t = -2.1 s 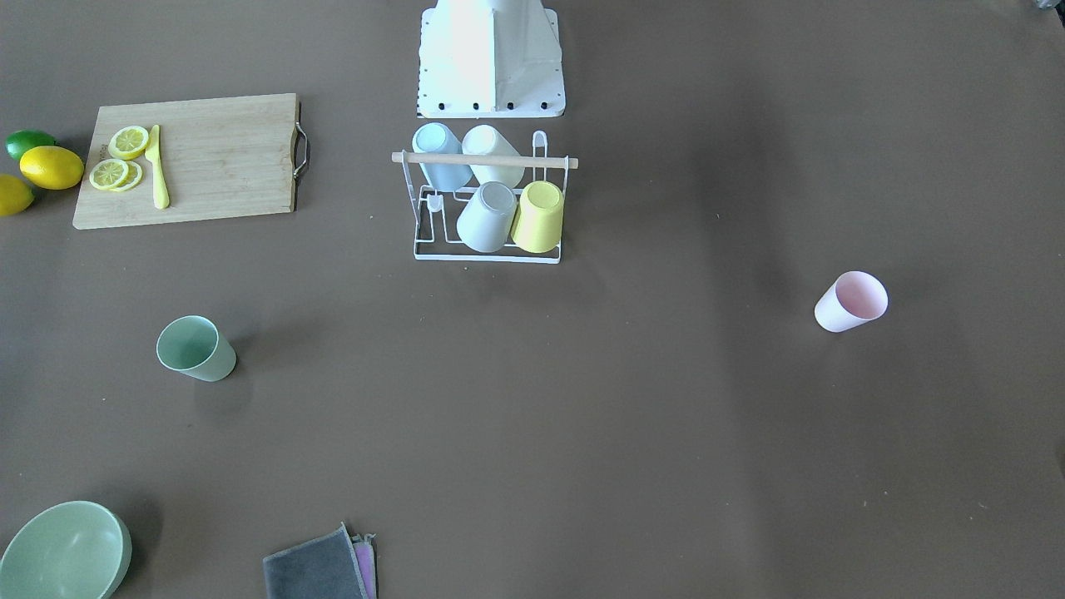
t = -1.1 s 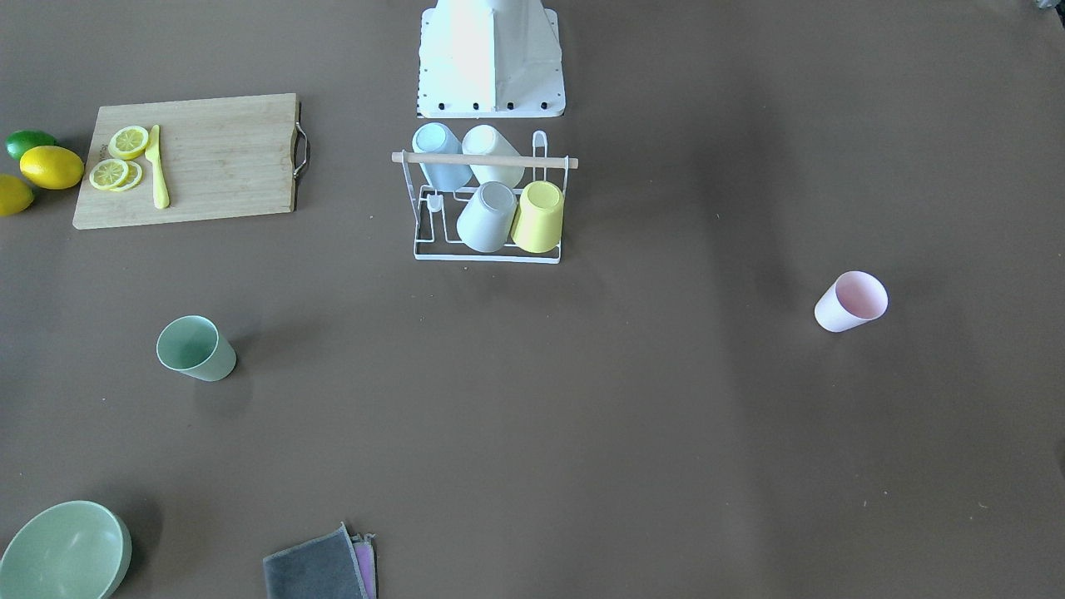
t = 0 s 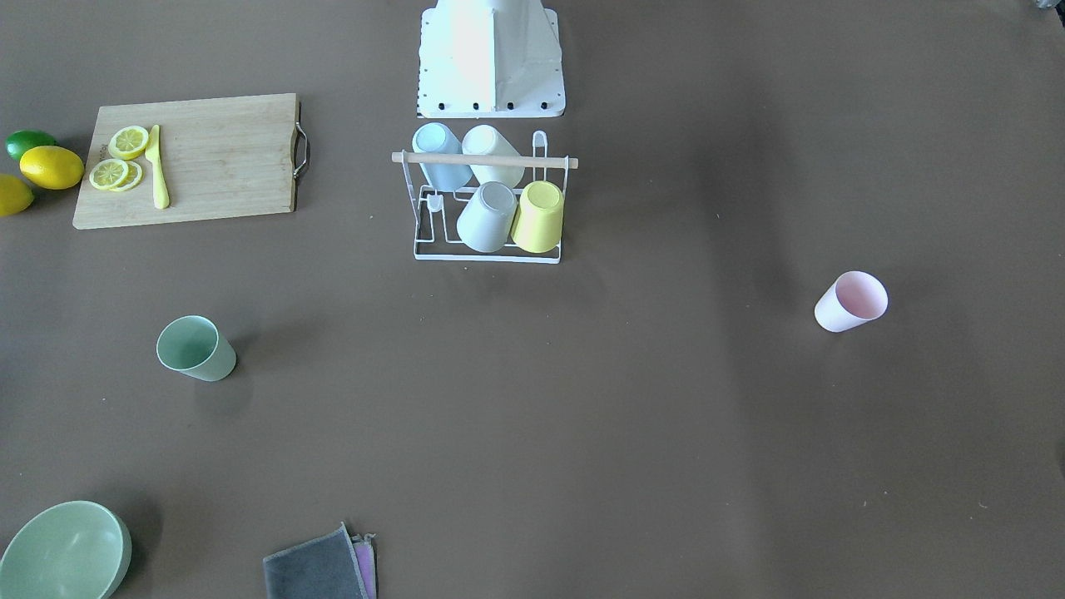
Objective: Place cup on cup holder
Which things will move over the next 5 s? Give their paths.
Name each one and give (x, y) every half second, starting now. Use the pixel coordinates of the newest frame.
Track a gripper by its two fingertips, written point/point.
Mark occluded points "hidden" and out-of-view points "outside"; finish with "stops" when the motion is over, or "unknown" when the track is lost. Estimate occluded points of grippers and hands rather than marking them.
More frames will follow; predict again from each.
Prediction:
robot's left gripper: outside outside outside outside outside outside outside outside outside/(1050, 224) outside/(998, 266) (1014, 308)/(944, 299)
robot's right gripper: outside outside outside (70, 326)/outside (158, 328)/(76, 369) (245, 329)/(177, 376) (265, 356)/(204, 407) (261, 332)/(218, 388) (233, 328)/(211, 390) (239, 329)/(223, 392) (235, 322)/(221, 383)

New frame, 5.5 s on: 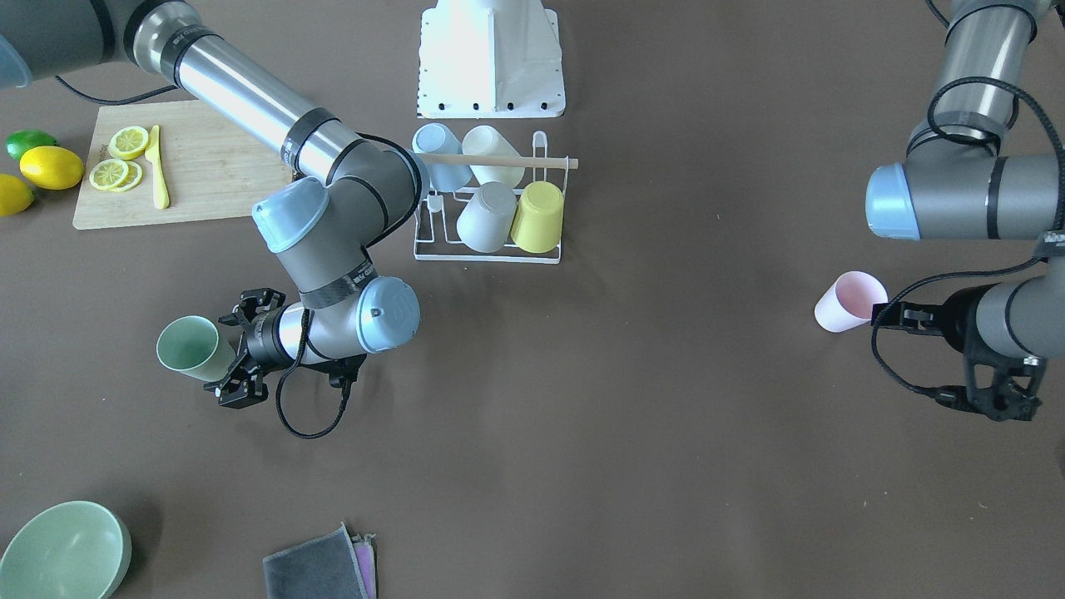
green cup: (196, 348) (196, 348) (196, 348) (191, 347) (183, 346) (176, 345) (157, 348) (137, 351) (118, 348) (99, 340) (131, 347)
pink cup: (850, 301) (850, 301) (850, 301) hidden hidden hidden hidden hidden hidden hidden (873, 282)
robot's left gripper: (947, 332)/(879, 321) (891, 338)/(826, 325) (866, 343)/(804, 328) (864, 345)/(805, 324) (864, 335)/(807, 314) (864, 326)/(808, 305) (862, 321)/(807, 299) (861, 317)/(816, 298) (862, 310)/(823, 293) (883, 300)/(842, 279) (888, 310)/(843, 289)
robot's right gripper: (225, 324)/(212, 385) (215, 324)/(204, 385) (205, 324)/(195, 384) (196, 326)/(185, 385) (185, 324)/(174, 383) (182, 324)/(171, 382) (177, 326)/(166, 382) (156, 336)/(148, 380) (112, 339)/(102, 387) (104, 327)/(89, 375) (145, 324)/(128, 373)

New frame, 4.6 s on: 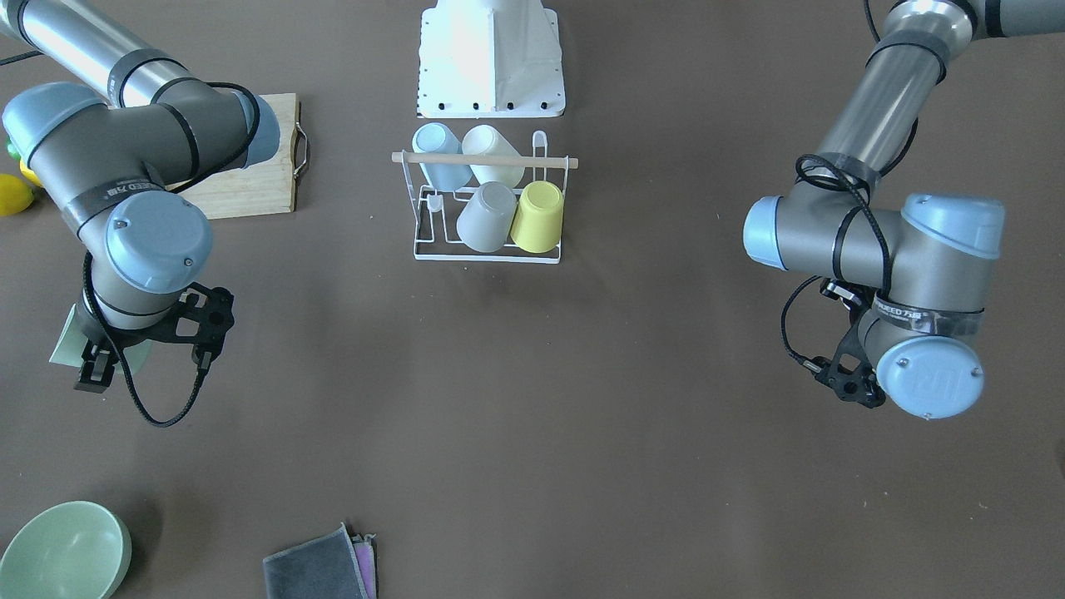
green cup: (96, 339) (137, 347) (192, 338) (252, 285) (312, 232) (367, 185) (408, 179) (446, 174) (445, 179) (444, 184) (443, 190)
pink cup: hidden (868, 288) (825, 332) (763, 313) (701, 294) (635, 262) (597, 176) (562, 97) (554, 97) (545, 98) (537, 99)
robot's left gripper: (885, 300)/(843, 279) (885, 314)/(840, 292) (835, 363)/(792, 336) (777, 389)/(733, 359) (710, 350)/(665, 313) (637, 307)/(593, 266) (578, 202)/(535, 158) (565, 121)/(526, 80) (557, 102)/(518, 69) (543, 113)/(508, 82) (539, 120)/(505, 89)
robot's right gripper: (107, 326)/(91, 375) (150, 324)/(133, 374) (203, 321)/(185, 372) (294, 296)/(267, 345) (378, 237)/(346, 286) (410, 182)/(375, 231) (455, 178)/(420, 220) (480, 175)/(447, 212) (479, 183)/(447, 219) (476, 191)/(445, 227) (474, 192)/(442, 227)

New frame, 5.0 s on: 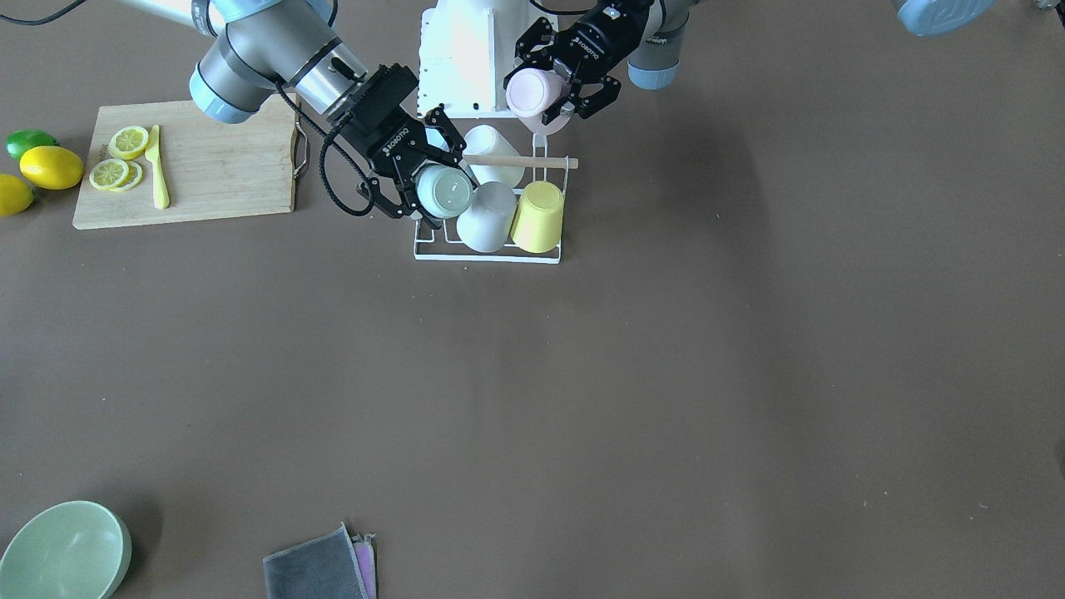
green cup: (443, 190) (441, 188) (440, 187) (438, 196) (436, 209) (434, 218) stops
pink cup: (538, 98) (537, 106) (536, 113) (536, 117) (537, 121) (538, 132) (539, 155) stops
robot's left gripper: (540, 119)/(505, 89) (538, 130)/(504, 101) (538, 135)/(504, 105) (538, 135)/(504, 106) (539, 141)/(505, 113) (543, 143)/(504, 110) (552, 133)/(502, 93) (591, 165)/(536, 126) (658, 242)/(597, 202) (705, 305)/(645, 268) (746, 298)/(690, 264)
robot's right gripper: (474, 192)/(442, 228) (473, 190)/(441, 225) (470, 189)/(439, 224) (473, 177)/(430, 225) (473, 177)/(430, 225) (473, 174)/(430, 222) (457, 155)/(410, 202) (360, 190)/(302, 232) (221, 233)/(145, 260) (33, 243)/outside outside

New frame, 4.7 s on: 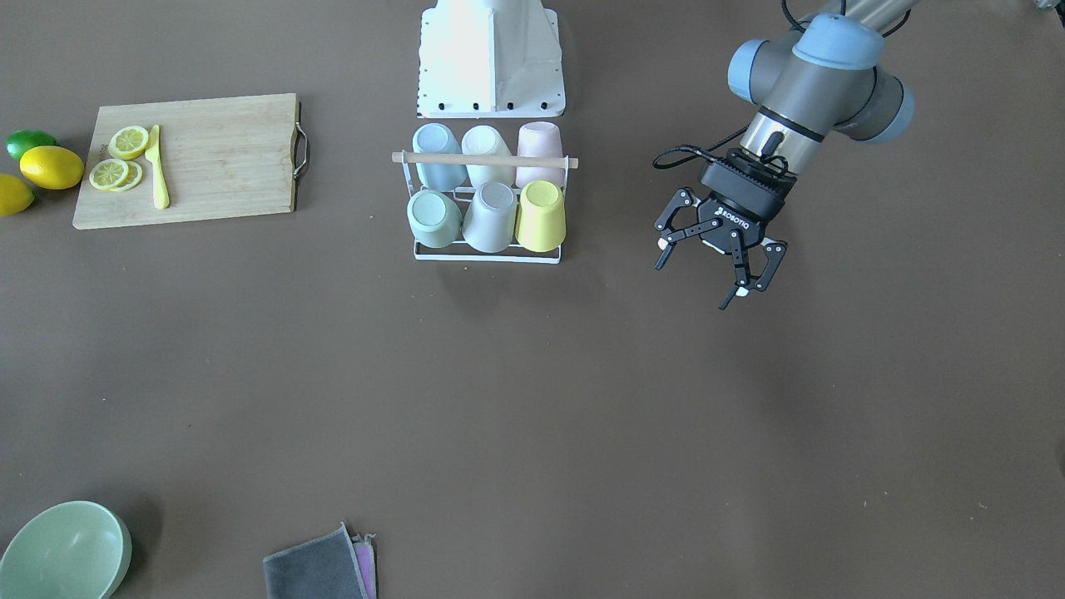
robot's left gripper: (719, 309)/(661, 272) (780, 291)/(722, 261) (962, 269)/(897, 265) outside/(1038, 235) outside outside outside stops

